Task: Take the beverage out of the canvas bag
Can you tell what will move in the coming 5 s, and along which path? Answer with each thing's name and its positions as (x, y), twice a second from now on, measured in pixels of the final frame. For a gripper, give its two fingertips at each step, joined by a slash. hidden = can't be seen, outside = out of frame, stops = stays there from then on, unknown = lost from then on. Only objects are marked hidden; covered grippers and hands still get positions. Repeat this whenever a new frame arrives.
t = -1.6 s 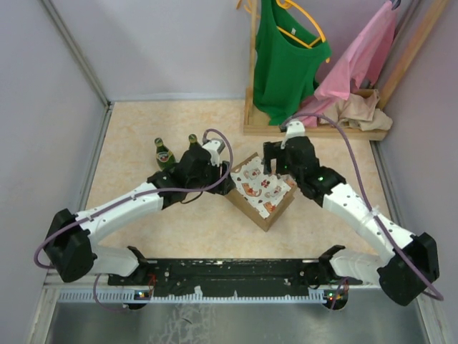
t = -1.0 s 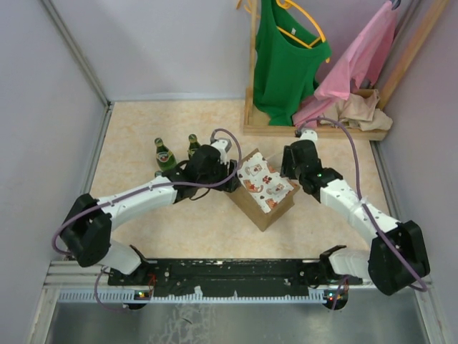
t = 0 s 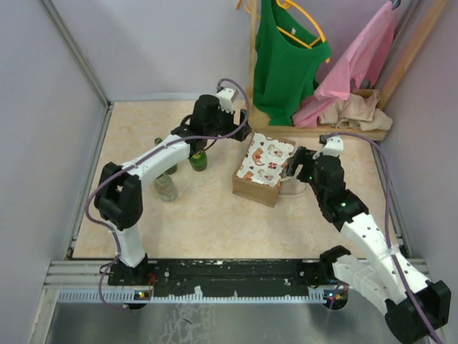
left gripper: (247, 136)/(228, 126) (250, 162)/(233, 149) (253, 189)/(239, 171) (252, 201)/(239, 182) (248, 206)/(240, 185) stops
right gripper: (288, 173)/(302, 181) (297, 180)/(310, 190) (306, 187)/(317, 199) (298, 189)/(309, 202) (288, 183)/(297, 196) (282, 176)/(289, 191) (279, 173)/(286, 189) (280, 174)/(284, 183) (286, 173)/(289, 181) (301, 169)/(304, 177) (309, 167)/(313, 175)

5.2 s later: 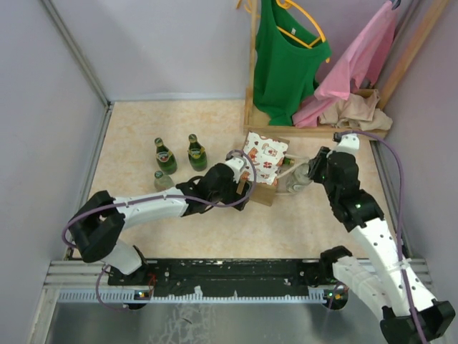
clear glass bottle: (300, 177) (278, 196) (258, 210) (230, 195) (212, 185) (205, 180) stops
left gripper: (247, 204)/(240, 183) (235, 190)/(217, 174) (223, 179)/(195, 168) (200, 179)/(158, 164) (191, 182)/(145, 164) (192, 185)/(146, 166) (196, 186)/(152, 165) (204, 189)/(167, 167) (210, 189)/(181, 170) (213, 188)/(189, 171) (214, 188)/(191, 171)
right gripper: (310, 166)/(314, 174) (280, 181)/(286, 188) (252, 191)/(261, 196) (223, 179)/(232, 185) (204, 171)/(214, 176) (203, 164)/(218, 166) (266, 152)/(281, 158) (310, 157)/(321, 170) (305, 164)/(315, 179) (296, 159)/(308, 176) (287, 154)/(300, 171)

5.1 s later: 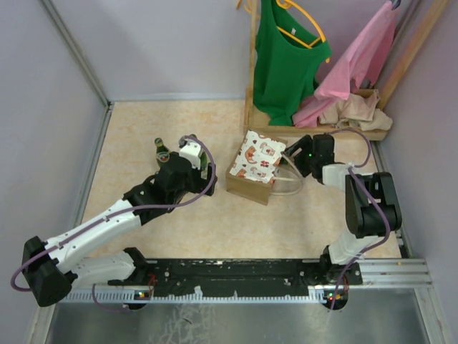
patterned canvas bag: (257, 166) (255, 164) (252, 163) (255, 164) (266, 162) (267, 159) (261, 157) (266, 169) (269, 173) stops
green glass bottle: hidden hidden hidden (273, 153) (286, 153) (293, 148) (294, 140) (294, 151) (291, 159) (280, 166) (253, 180)
left gripper: (214, 188)/(192, 171) (215, 189)/(194, 171) (216, 190)/(197, 172) (218, 189)/(199, 172) (221, 188)/(201, 172) (223, 187)/(203, 172) (226, 187)/(206, 171) (235, 183)/(219, 167) (237, 183)/(219, 167) (245, 189)/(226, 170) (212, 182)/(174, 164)
right gripper: (284, 153)/(298, 170) (279, 150)/(291, 163) (276, 147)/(284, 155) (286, 143)/(291, 150) (302, 140)/(306, 147) (310, 131)/(314, 139) (313, 119)/(318, 129) (310, 124)/(317, 135) (305, 131)/(312, 141) (290, 137)/(298, 147) (253, 156)/(262, 163)

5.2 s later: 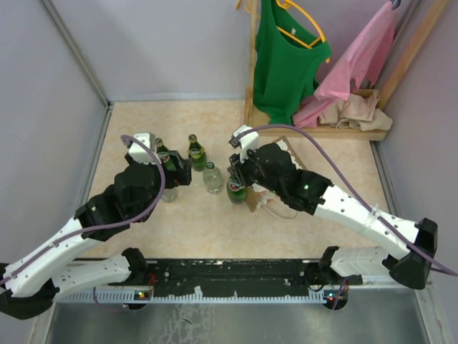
patterned canvas bag: (269, 173) (269, 173) (269, 173) (269, 173) (269, 173) (269, 173) (268, 173) (262, 169) (269, 152) (295, 138) (292, 150)
green glass bottle: (237, 188) (225, 193) (219, 197) stops
left gripper: (188, 176)/(136, 159) (174, 185)/(119, 174) (171, 186)/(113, 176) (175, 186)/(119, 174) (182, 185)/(128, 170) (188, 188)/(136, 168) (192, 189)/(142, 167) (193, 189)/(144, 167) (195, 190)/(145, 167) (196, 189)/(147, 165) (208, 189)/(167, 167)
right gripper: (231, 168)/(240, 173) (216, 175)/(225, 180) (210, 181)/(221, 187) (225, 174)/(242, 182) (260, 168)/(279, 176) (293, 175)/(308, 187) (284, 179)/(299, 192) (279, 173)/(290, 184) (286, 148)/(291, 154) (300, 122)/(303, 129) (305, 130)/(309, 135)

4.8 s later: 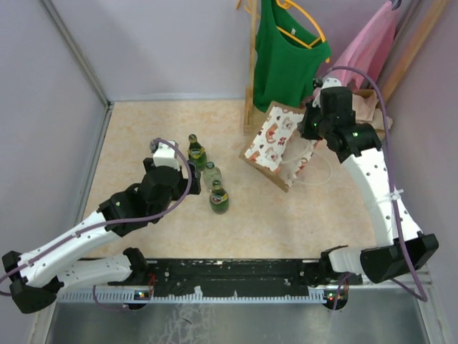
patterned canvas bag: (283, 147) (311, 156) (305, 159) (303, 160) (309, 162) (306, 161) (318, 171) (310, 165) (284, 158) (276, 162) (276, 162)
left gripper: (197, 189)/(147, 165) (231, 188)/(208, 171) (273, 195)/(237, 152) (293, 199)/(260, 158) (304, 190)/(271, 153) (306, 193)/(279, 155) (298, 172)/(293, 165) (285, 158)/(281, 153) (264, 152)/(261, 148) (258, 159)/(251, 138) (253, 147)/(231, 133)
right gripper: (301, 128)/(304, 133) (316, 134)/(320, 140) (316, 139)/(320, 144) (315, 140)/(318, 145) (314, 142)/(318, 147) (313, 143)/(316, 148) (301, 147)/(319, 152) (310, 146)/(329, 150) (323, 146)/(342, 153) (325, 149)/(343, 157) (329, 152)/(345, 161)

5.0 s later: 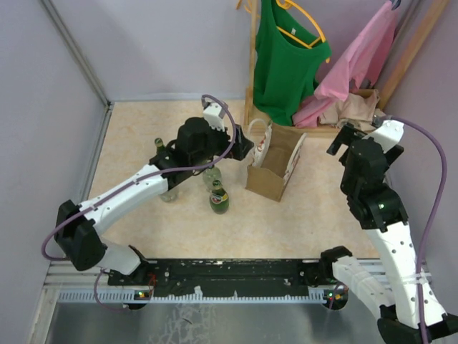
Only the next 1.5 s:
left gripper: (253, 147)/(230, 133) (213, 146)/(176, 137) (153, 146)/(102, 150) (124, 148)/(75, 162)
right gripper: (329, 152)/(345, 161) (343, 154)/(359, 166) (344, 160)/(362, 173) (346, 162)/(363, 175)

